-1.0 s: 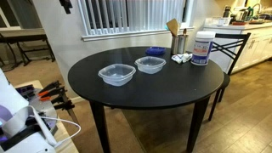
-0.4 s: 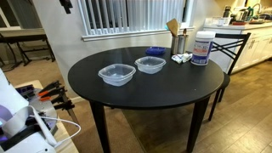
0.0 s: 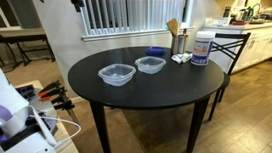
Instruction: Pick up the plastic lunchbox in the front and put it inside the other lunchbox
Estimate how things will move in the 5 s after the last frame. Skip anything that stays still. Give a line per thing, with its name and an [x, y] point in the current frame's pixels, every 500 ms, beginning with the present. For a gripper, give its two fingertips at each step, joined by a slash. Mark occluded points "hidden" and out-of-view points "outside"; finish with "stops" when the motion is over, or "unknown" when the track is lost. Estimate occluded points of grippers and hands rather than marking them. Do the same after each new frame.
clear plastic lunchbox: [150, 65] [150, 65] [150, 65] [150, 65] [150, 65] [150, 65] [151, 65] [155, 65] [156, 65] [154, 62] [145, 57]
gripper: [83, 7]/[80, 12] [104, 18]/[100, 20] [113, 19]/[109, 21] [113, 25]/[113, 25] [127, 43]/[130, 40] [136, 60]/[143, 56] [139, 64]/[149, 61] [138, 67]/[149, 64] [138, 65]/[147, 63] [140, 64]/[144, 63] [138, 51]/[138, 51]

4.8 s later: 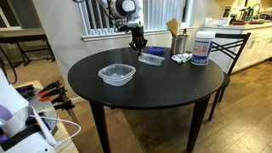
clear plastic lunchbox: [151, 59] [135, 55] [120, 50] [106, 48] [98, 51] [106, 49] [113, 49] [115, 52] [115, 55] [116, 62] [117, 70]
gripper: [139, 56]/[141, 56] [134, 47]/[135, 47] [111, 42]/[112, 42] [88, 41]/[90, 41] [80, 42]/[81, 43] [85, 44]/[87, 44] [101, 42]/[102, 42] [101, 47]/[102, 47] [100, 48]/[101, 48] [101, 48]/[102, 49] [98, 47]/[107, 49]

